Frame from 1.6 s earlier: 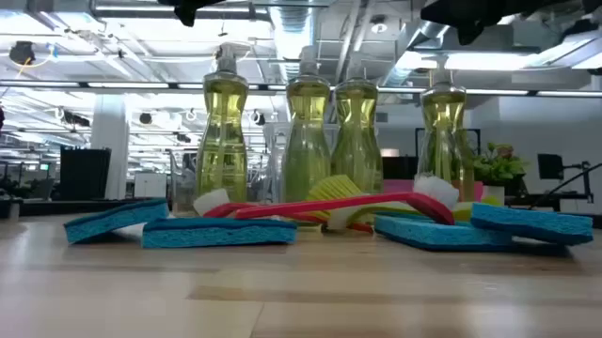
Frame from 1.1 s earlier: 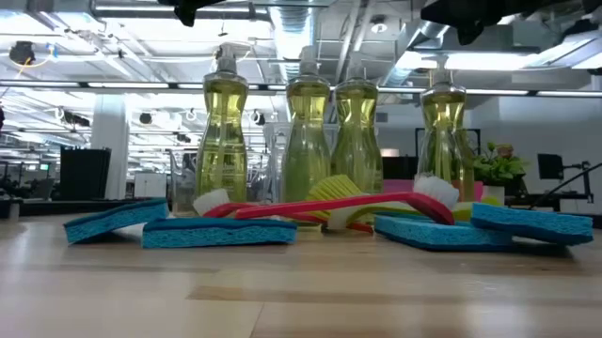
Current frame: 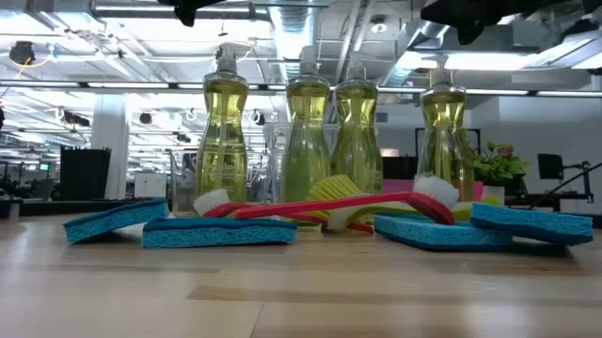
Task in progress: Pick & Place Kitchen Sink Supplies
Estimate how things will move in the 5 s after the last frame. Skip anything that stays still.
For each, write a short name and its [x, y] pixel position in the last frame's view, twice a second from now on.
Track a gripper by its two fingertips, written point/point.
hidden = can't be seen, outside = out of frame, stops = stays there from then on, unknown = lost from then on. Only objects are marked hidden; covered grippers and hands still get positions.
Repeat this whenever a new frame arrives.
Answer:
left gripper: [185, 25]/[191, 26] [171, 25]/[177, 26] [157, 25]/[163, 26] [151, 25]/[157, 26] [156, 25]/[163, 26] [162, 26]/[168, 27] [168, 32]/[174, 33] [172, 34]/[177, 35] stops
right gripper: [461, 43]/[468, 44] [461, 43]/[467, 44] [460, 42]/[467, 43] [457, 44]/[464, 45] [449, 48]/[456, 49] [442, 49]/[450, 50] [439, 37]/[446, 39] [445, 32]/[450, 37] [456, 43]/[460, 54] [436, 75]/[446, 83] [428, 72]/[441, 78]

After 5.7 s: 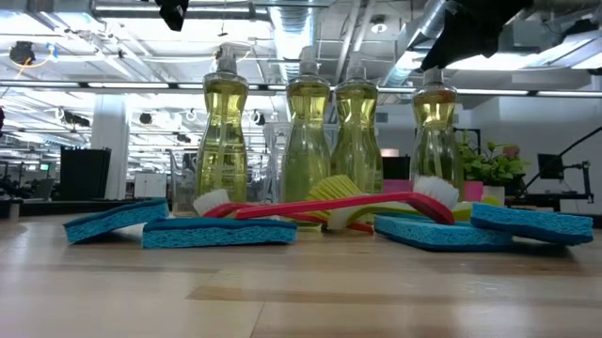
yellow dish soap pump bottle: [436, 144] [438, 143] [437, 98] [422, 50] [393, 39] hidden hidden hidden hidden hidden hidden
right gripper: [421, 67]/[436, 69] [422, 66]/[436, 69] [425, 18]/[439, 22] outside outside outside outside [288, 73]/[295, 75] [285, 88]/[295, 89] [284, 98]/[299, 99] [284, 97]/[306, 99]

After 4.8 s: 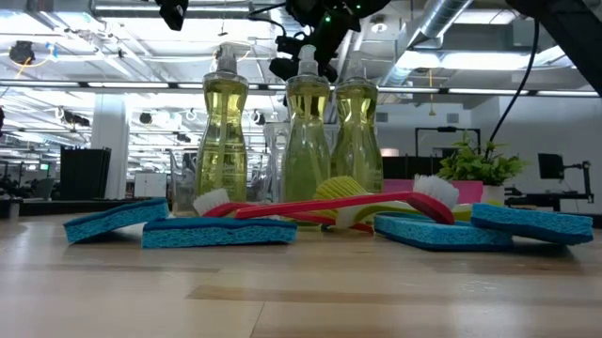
right gripper: [283, 100]/[306, 101] [284, 93]/[307, 95] [285, 86]/[308, 89] [312, 71]/[330, 76] [356, 51]/[367, 59] [389, 38]/[395, 48] [385, 49]/[389, 60] [373, 57]/[378, 69] [356, 58]/[365, 71] [348, 58]/[359, 72] [347, 60]/[358, 72]

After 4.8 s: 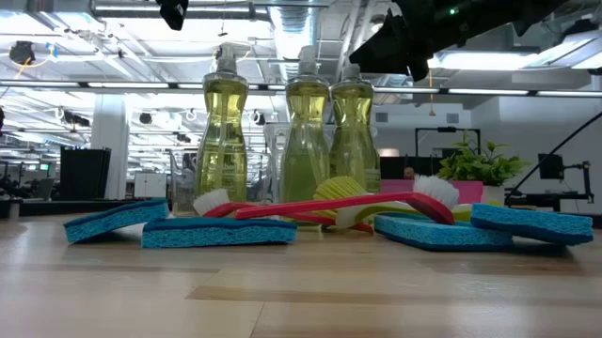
yellow dish soap pump bottle: [354, 144] [353, 144] [352, 144] [351, 144] [352, 144] [354, 144] [356, 144] [357, 144] [352, 109] [356, 75] [360, 58]
right gripper: [349, 58]/[358, 70] [344, 63]/[357, 74] [343, 63]/[357, 74] [340, 64]/[354, 75] [338, 70]/[352, 79] [337, 72]/[350, 80] [336, 69]/[346, 78] [335, 67]/[342, 76] [326, 35]/[333, 45] [326, 1]/[334, 10] outside

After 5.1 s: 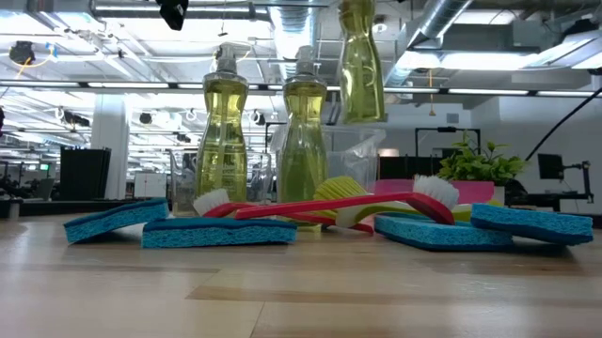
yellow dish soap pump bottle: [360, 54] [340, 67] [331, 127] hidden hidden hidden hidden hidden hidden hidden hidden
right gripper: outside [325, 1]/[332, 9] [312, 60]/[319, 69] [304, 78]/[313, 84] [299, 87]/[311, 91] [297, 88]/[313, 94] [294, 90]/[314, 96] [298, 84]/[318, 89] [317, 53]/[331, 62] [343, 24]/[349, 39] [343, 30]/[343, 47]

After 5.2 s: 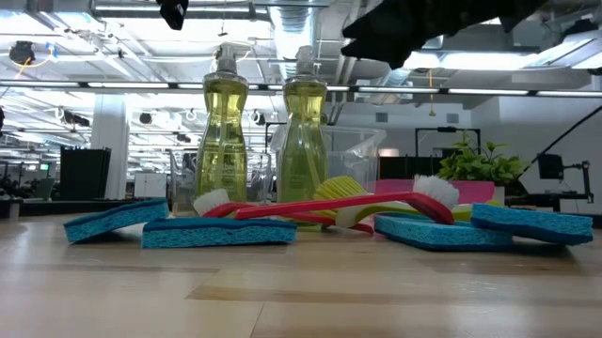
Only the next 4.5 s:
left gripper: [173, 29]/[180, 30] [173, 29]/[180, 30] [172, 31]/[179, 32] [165, 41]/[172, 43] [153, 43]/[160, 44] [144, 44]/[151, 44] stops
right gripper: [342, 33]/[340, 51] [319, 39]/[323, 56] [306, 55]/[314, 69] [304, 50]/[314, 65] [300, 53]/[311, 68] [291, 58]/[304, 73] [268, 63]/[280, 77] [270, 61]/[280, 74] stops

